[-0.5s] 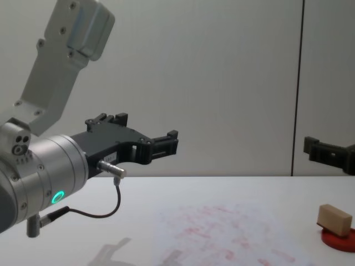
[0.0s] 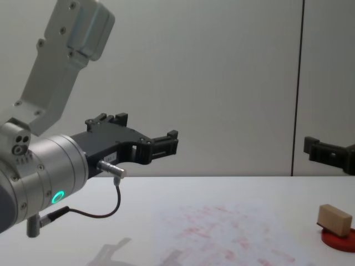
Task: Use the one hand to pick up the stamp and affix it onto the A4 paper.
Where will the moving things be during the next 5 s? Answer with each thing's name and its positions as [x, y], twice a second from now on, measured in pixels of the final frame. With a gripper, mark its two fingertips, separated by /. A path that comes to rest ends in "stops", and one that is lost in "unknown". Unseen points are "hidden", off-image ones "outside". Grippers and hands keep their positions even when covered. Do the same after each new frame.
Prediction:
wooden block stamp: [334, 221] [334, 221] [334, 221] [334, 221] [334, 221] [334, 220] [333, 218] [320, 208] [283, 202] [268, 223] [266, 232]
right gripper: [309, 145]/[354, 137] [314, 162]/[354, 154] [320, 179]/[354, 170] [321, 197]/[354, 188] [319, 212]/[354, 204] [319, 220]/[348, 214] [324, 218]/[340, 214] [313, 208]/[330, 204] [277, 201]/[294, 198] [261, 222]/[278, 218] [259, 231]/[276, 227]

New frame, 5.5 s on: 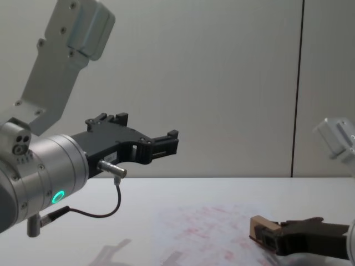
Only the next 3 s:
wooden block stamp: [266, 233] [271, 210] [297, 185] [326, 195] [340, 211] [347, 225] [347, 226]
right gripper: [258, 232]/[276, 228] [265, 209]/[281, 206] [292, 184]/[308, 181] [319, 194]/[336, 191] [332, 210]/[349, 207] [335, 225]/[354, 219] [329, 227]/[354, 219]

